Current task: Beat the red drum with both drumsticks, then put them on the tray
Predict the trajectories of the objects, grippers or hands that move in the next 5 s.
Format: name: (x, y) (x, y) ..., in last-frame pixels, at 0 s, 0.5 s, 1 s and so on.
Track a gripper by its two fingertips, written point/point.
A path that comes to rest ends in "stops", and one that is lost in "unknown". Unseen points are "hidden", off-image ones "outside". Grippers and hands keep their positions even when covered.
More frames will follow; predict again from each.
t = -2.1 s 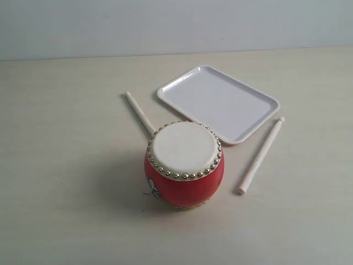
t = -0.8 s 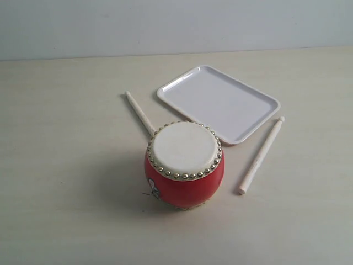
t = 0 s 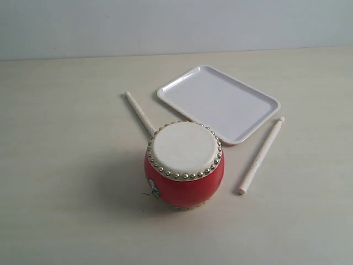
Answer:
robot's right gripper: outside outside outside (223, 42)/(226, 40) (171, 84)/(178, 79) (162, 83)/(176, 74) (150, 117)/(165, 104) (147, 119)/(163, 106) (139, 119)/(156, 107) (141, 125)/(157, 113) (142, 130)/(158, 118)

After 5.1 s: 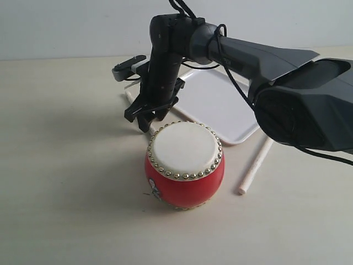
white wooden drumstick: (146, 120) (142, 121) (138, 122) (141, 110) (147, 89) (154, 68) (163, 55) (175, 48) (159, 49) (117, 56) (97, 62)
robot's left gripper: outside outside outside outside outside outside outside (33, 96)/(33, 96) (87, 115)/(92, 122) (91, 107)/(104, 126) (96, 95)/(110, 113)
robot's right gripper: (142, 130)/(158, 119) (147, 129)/(162, 118) (140, 135)/(153, 121) (141, 119)/(146, 114) (115, 66)/(122, 63) (137, 73)/(144, 69) (180, 79)/(190, 75) (168, 45)/(179, 43) (157, 57)/(168, 56) (106, 63)/(117, 62) (86, 65)/(98, 64)

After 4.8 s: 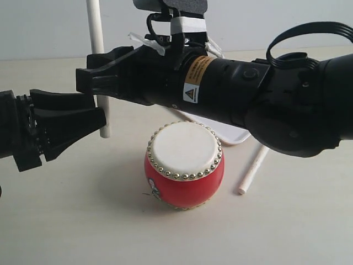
white wooden drumstick: (99, 62) (94, 63) (90, 64) (84, 62) (82, 59) (74, 57) (65, 55) (58, 53) (60, 55) (62, 58) (63, 59)
robot's left gripper: (97, 100)/(111, 118) (117, 95)/(132, 116) (113, 87)/(131, 103) (115, 90)/(129, 101) (121, 94)/(126, 98) (115, 92)/(120, 94) (98, 84)/(102, 86) (96, 81)/(101, 83) (98, 86)/(103, 88) (100, 90)/(105, 92) (100, 90)/(105, 93)
robot's right gripper: (89, 63)/(100, 62) (85, 65)/(96, 65) (81, 68)/(93, 67) (73, 63)/(85, 61) (73, 63)/(86, 62) (68, 44)/(106, 41) (184, 39)/(220, 27) (316, 83)/outside (269, 141)/(304, 144) (252, 144)/(282, 149) (244, 154)/(270, 162)

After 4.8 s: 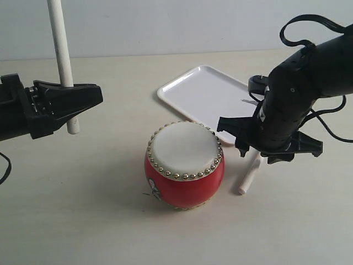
white wooden drumstick: (63, 59) (63, 59) (63, 59) (64, 59) (68, 59) (72, 59) (74, 49) (18, 57) (64, 118) (71, 145) (72, 151)
white wooden drumstick: (262, 155) (266, 158) (271, 162) (278, 159) (296, 134) (314, 108) (334, 79) (318, 106) (288, 157) (265, 154) (263, 158)
white rectangular tray: (218, 104) (215, 103) (213, 101) stops
robot's left gripper: (100, 91)/(105, 93) (101, 90)/(105, 93) (101, 90)/(105, 93) (101, 90)/(105, 93) (101, 90)/(105, 93) (97, 99)/(102, 102) (97, 95)/(104, 96) outside (57, 156)/(59, 166) (36, 177)/(38, 188) (43, 182)/(44, 193)
robot's right gripper: (241, 153)/(268, 160) (245, 157)/(271, 164) (253, 165)/(268, 168) (268, 172)/(278, 173) (271, 173)/(281, 173) (307, 141)/(318, 139) outside (341, 114)/(351, 107) (293, 169)/(300, 161) (275, 181)/(281, 171) (288, 198)/(294, 188)

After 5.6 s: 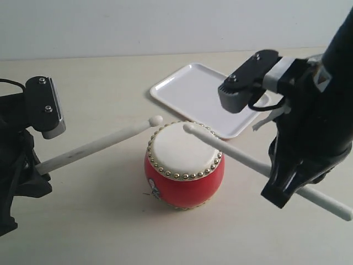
white wooden drumstick: (76, 155) (83, 143) (90, 132) (86, 128) (70, 131) (81, 132) (89, 152) (77, 149) (58, 115) (66, 116) (89, 119)
white wooden drumstick: (268, 171) (282, 122) (295, 73) (300, 110) (275, 183) (274, 120) (281, 80) (290, 130) (286, 190) (275, 179) (272, 122)
robot's left gripper: (43, 182)/(45, 193) (46, 172)/(48, 183) (55, 159)/(57, 169) (52, 180)/(53, 190) (34, 150)/(36, 161) (43, 155)/(45, 166) (68, 195)/(69, 205) (40, 172)/(41, 183) (25, 153)/(27, 165) (30, 150)/(32, 162) (62, 158)/(63, 168)
robot's right gripper: (275, 187)/(281, 177) (264, 147)/(271, 137) (306, 87)/(315, 77) (307, 112)/(315, 102) (286, 203)/(291, 192) (269, 155)/(275, 145) (299, 109)/(307, 97) (296, 155)/(303, 143) (296, 210)/(302, 199) (288, 218)/(293, 208) (285, 141)/(292, 130)

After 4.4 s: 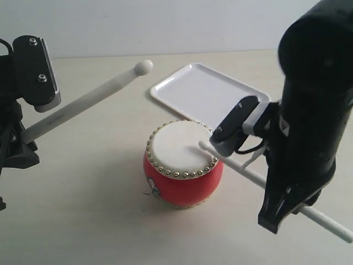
white wooden drumstick: (61, 116) (85, 119) (104, 122) (108, 111) (97, 93) (95, 95) (95, 94) stops
white wooden drumstick: (277, 192) (266, 129) (298, 93) (301, 58) (257, 49) (215, 70) (227, 58) (221, 74) (217, 83) stops
robot's left gripper: (30, 150)/(32, 163) (52, 150)/(54, 161) (58, 195)/(59, 205) (101, 126)/(105, 135) (97, 137)/(104, 145) (98, 136)/(104, 143) (98, 135)/(104, 143) (99, 133)/(105, 141) stops
robot's right gripper: (287, 208)/(292, 198) (278, 157)/(285, 147) (304, 121)/(312, 110) (323, 79)/(331, 68) (256, 61)/(262, 56) (221, 85)/(226, 81) (231, 76)/(236, 73) (225, 86)/(230, 83) (222, 97)/(227, 94) stops

